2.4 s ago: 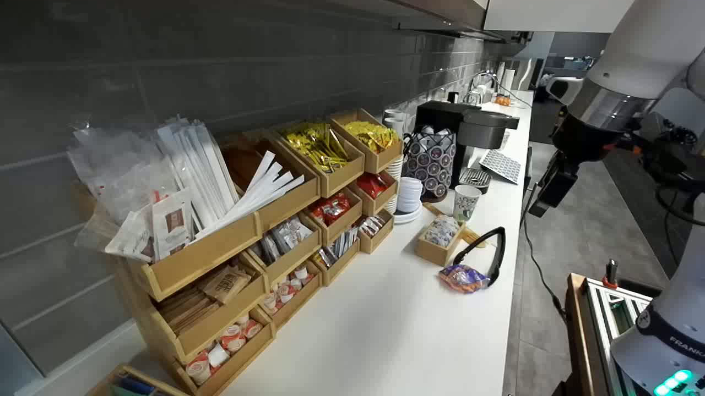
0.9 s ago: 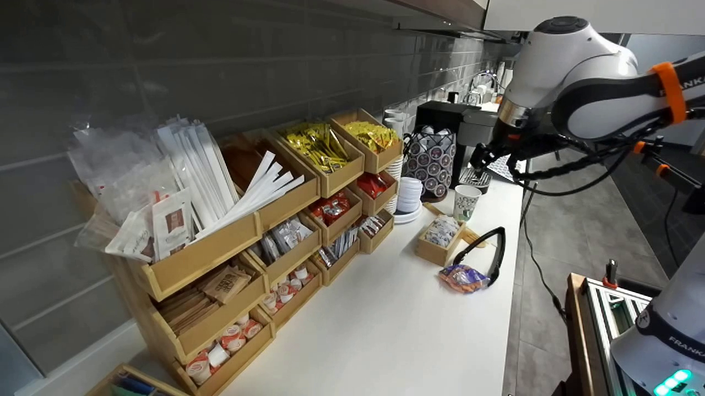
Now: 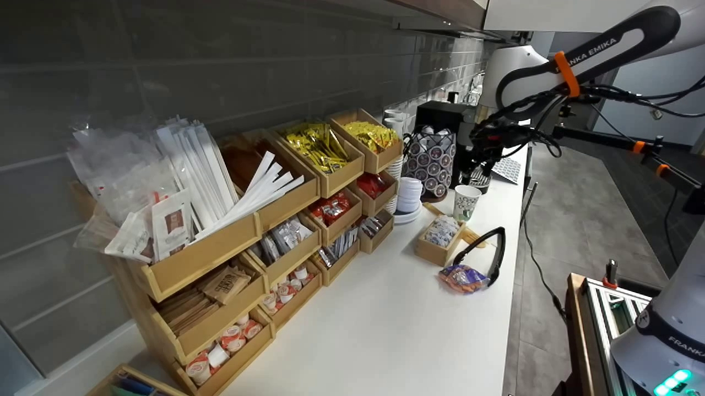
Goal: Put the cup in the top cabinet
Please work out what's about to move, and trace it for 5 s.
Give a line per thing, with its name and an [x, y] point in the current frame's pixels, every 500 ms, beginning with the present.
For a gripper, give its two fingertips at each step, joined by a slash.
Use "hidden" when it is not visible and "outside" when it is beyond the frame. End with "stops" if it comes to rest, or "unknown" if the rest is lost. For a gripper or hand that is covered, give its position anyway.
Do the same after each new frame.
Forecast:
gripper: [485, 175]/[466, 183] [484, 175]/[467, 185] [485, 177]/[472, 188] [482, 189]/[472, 196] [470, 188]/[460, 195] [464, 188]/[454, 197] [465, 192]/[456, 202] [465, 198]/[458, 205] [462, 201]/[461, 203] [461, 197]/[460, 198] [460, 192]/[460, 193]

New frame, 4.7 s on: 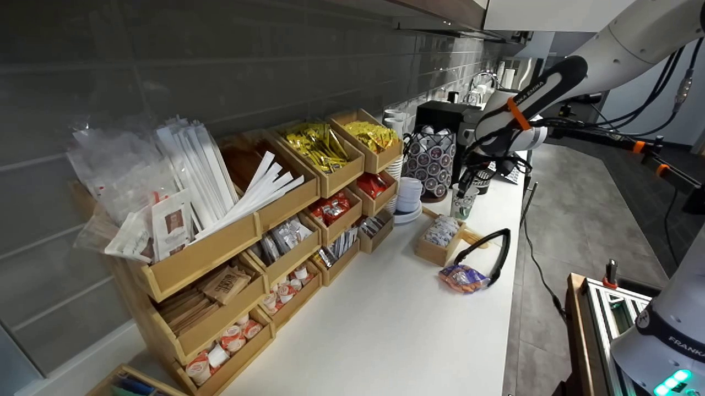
patterned paper cup: [463, 202] [463, 196] [464, 189] [470, 172] [481, 146] [493, 111] [498, 80] [504, 72] [510, 61] [510, 31] [494, 7]
gripper: [461, 196]/[460, 196] [460, 190]/[459, 190] [461, 181]/[461, 181] [469, 164]/[469, 164] [483, 132]/[483, 132] [501, 95]/[501, 95] [503, 61]/[503, 61] [501, 61]/[502, 61] [525, 44]/[526, 44] [530, 8]/[532, 8] outside

